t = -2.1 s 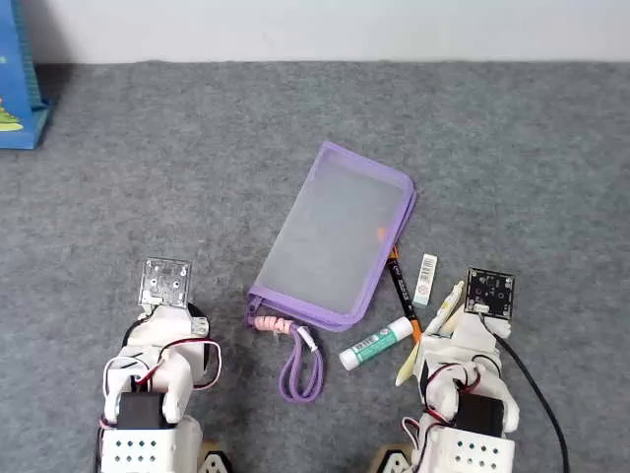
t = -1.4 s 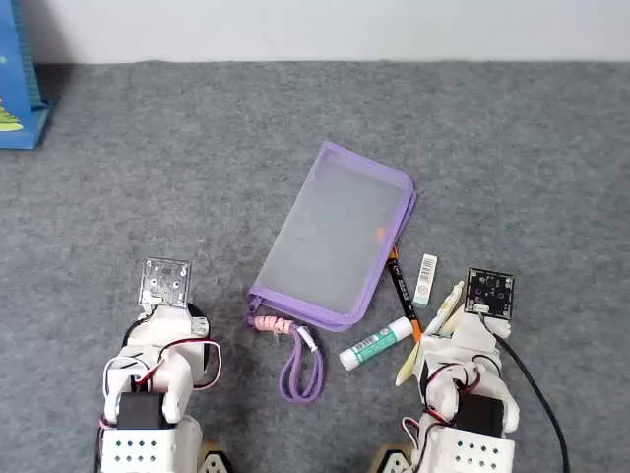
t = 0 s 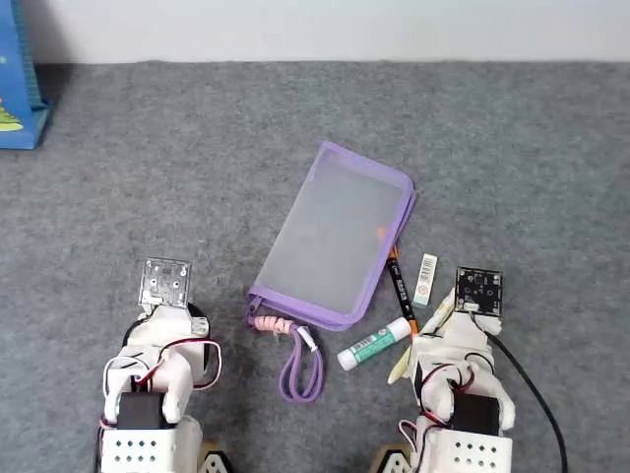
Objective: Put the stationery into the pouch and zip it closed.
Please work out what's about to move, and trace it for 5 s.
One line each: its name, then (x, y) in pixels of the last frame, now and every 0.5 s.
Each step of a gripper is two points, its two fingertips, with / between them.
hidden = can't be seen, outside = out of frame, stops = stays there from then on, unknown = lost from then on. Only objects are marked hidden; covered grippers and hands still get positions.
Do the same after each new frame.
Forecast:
right gripper: (432, 328)/(442, 328) (431, 332)/(441, 331) (401, 304)/(413, 302) (328, 317)/(348, 305) (306, 327)/(329, 310) (289, 333)/(312, 315) (288, 329)/(303, 317) (292, 327)/(301, 320) (298, 331)/(307, 324) (305, 335)/(314, 328) (311, 336)/(320, 329)

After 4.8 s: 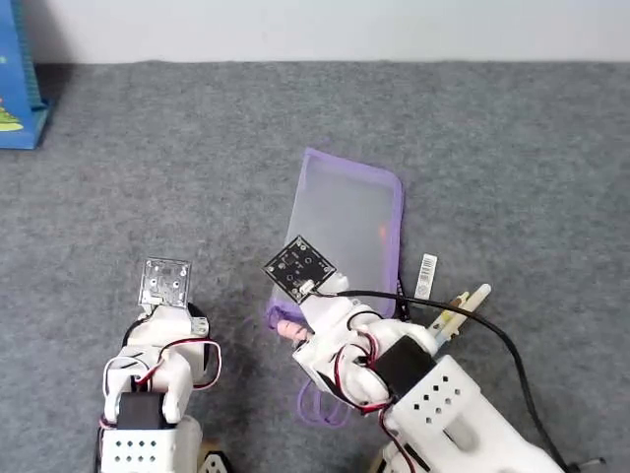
purple mesh zip pouch: (341, 239) (343, 238) (346, 232) (345, 220) (345, 217) (348, 218) (346, 219) (346, 219) (346, 220) (342, 225) (331, 228)
left gripper: (179, 301)/(188, 303) (179, 299)/(188, 301) (178, 292)/(196, 294) (185, 279)/(227, 284) (218, 266)/(275, 281) (231, 258)/(285, 275) (233, 258)/(274, 269) (233, 269)/(279, 284) (235, 262)/(284, 281) (233, 258)/(273, 271) (202, 257)/(231, 264)
right gripper: (309, 337)/(318, 330) (315, 332)/(324, 325) (322, 320)/(332, 313) (317, 300)/(330, 293) (319, 294)/(331, 287) (314, 300)/(327, 292) (314, 303)/(328, 295) (313, 304)/(326, 296) (309, 307)/(322, 299) (311, 309)/(321, 301) (308, 315)/(320, 306)

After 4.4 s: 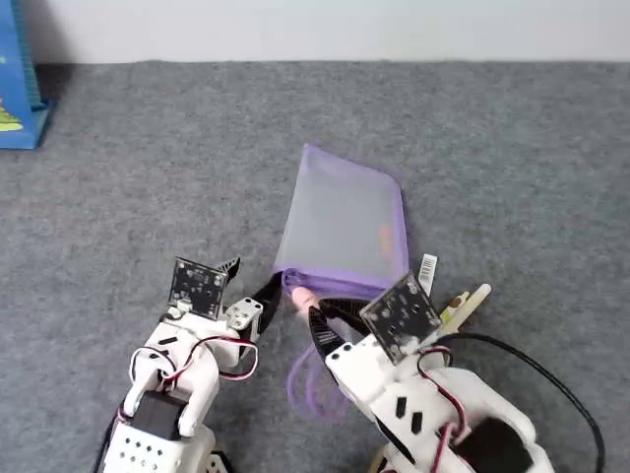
purple mesh zip pouch: (344, 225) (333, 228) (323, 231) (313, 234) (313, 234) (313, 234) (313, 234) (313, 234) (315, 234) (320, 235) (326, 235)
left gripper: (239, 258)/(282, 272) (208, 257)/(239, 266) (178, 256)/(197, 259) (147, 255)/(155, 253) (131, 257)/(145, 253) (115, 259)/(133, 254) (107, 261)/(125, 256) (107, 261)/(125, 256) (107, 261)/(125, 256) (133, 265)/(160, 265) (165, 271)/(203, 276)
right gripper: (311, 307)/(321, 301) (308, 314)/(320, 305) (306, 320)/(319, 310) (303, 326)/(318, 314) (284, 320)/(303, 305) (266, 319)/(288, 300) (256, 332)/(280, 313) (259, 333)/(272, 322) (263, 331)/(273, 323) (274, 325)/(284, 317) (287, 319)/(297, 311)

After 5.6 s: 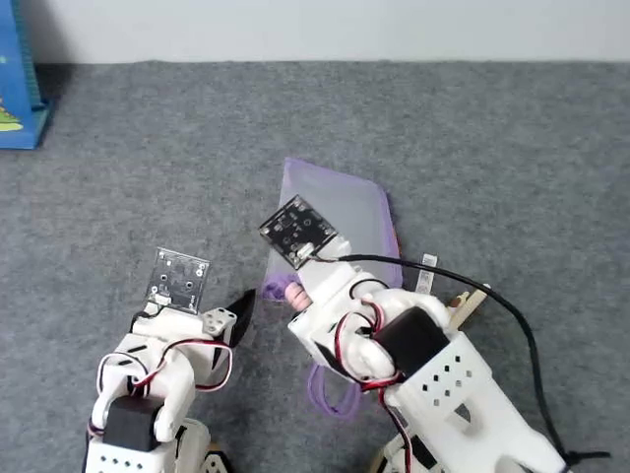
purple mesh zip pouch: (334, 235) (335, 233) (337, 231) (335, 229) (336, 228) (341, 230) (342, 237) (343, 244) (345, 244) (340, 244) (334, 247)
left gripper: (203, 277)/(255, 289) (210, 277)/(263, 291) (217, 277)/(271, 294) (222, 276)/(276, 294) (225, 270)/(277, 288) (227, 266)/(275, 284) (228, 277)/(274, 295) (230, 284)/(274, 302) (238, 275)/(274, 295) (241, 274)/(266, 290) (243, 276)/(253, 282)
right gripper: (302, 312)/(313, 304) (302, 312)/(313, 304) (302, 312)/(313, 304) (298, 317)/(309, 309) (300, 325)/(312, 318) (307, 337)/(321, 330) (304, 347)/(317, 339) (302, 356)/(314, 348) (298, 365)/(311, 356) (296, 365)/(309, 356) (315, 341)/(331, 333)

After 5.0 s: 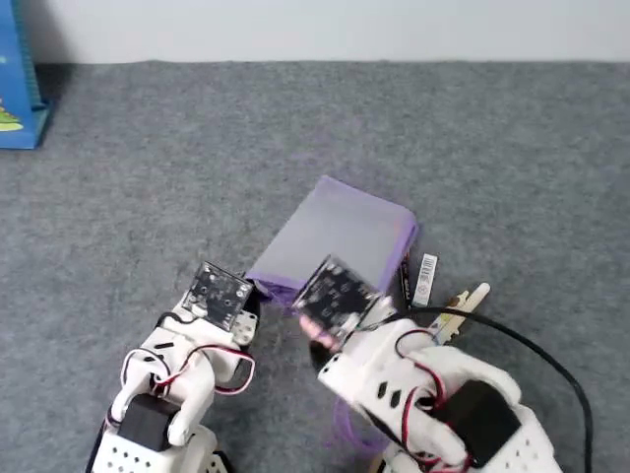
purple mesh zip pouch: (334, 247) (285, 229) (284, 229) (288, 231) (300, 236) (291, 245) (244, 254) (238, 263) (242, 265) stops
left gripper: (243, 276)/(253, 282) (199, 264)/(208, 265) (198, 265)/(206, 266) (205, 268)/(214, 269) (233, 280)/(246, 280) (222, 282)/(234, 285) (172, 270)/(184, 281) (166, 262)/(177, 276) (170, 263)/(181, 277) (171, 266)/(182, 280) (172, 268)/(182, 281)
right gripper: (315, 341)/(331, 333) (349, 308)/(365, 302) (360, 306)/(375, 298) (363, 310)/(379, 303) (357, 315)/(375, 306) (364, 313)/(390, 301) (388, 302)/(423, 295) (394, 264)/(426, 258) (391, 247)/(422, 242) (389, 246)/(410, 242) (391, 253)/(405, 250)

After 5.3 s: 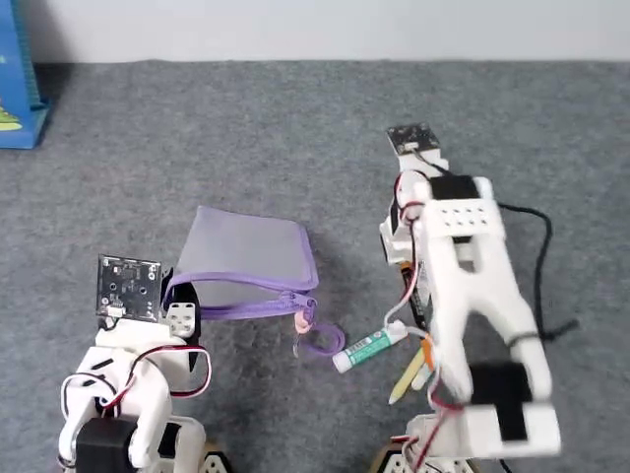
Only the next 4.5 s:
purple mesh zip pouch: (245, 263) (239, 260) (246, 254) (261, 250) (266, 248) (268, 247) (261, 248) stops
orange and black marker: (415, 305) (398, 298) (391, 258) (338, 219) (289, 220) (282, 252) (231, 249) stops
left gripper: (172, 268)/(182, 281) (161, 261)/(174, 276) (172, 243)/(183, 252) (192, 233)/(201, 238) (195, 231)/(204, 236) (197, 231)/(206, 236) (191, 236)/(201, 240) stops
right gripper: (396, 263)/(411, 259) (377, 239)/(405, 234) (392, 205)/(421, 202) (339, 185)/(369, 176) (282, 190)/(315, 172) (274, 193)/(311, 166) (343, 199)/(377, 187) (386, 247)/(420, 249) (412, 266)/(443, 271) (416, 268)/(445, 275)

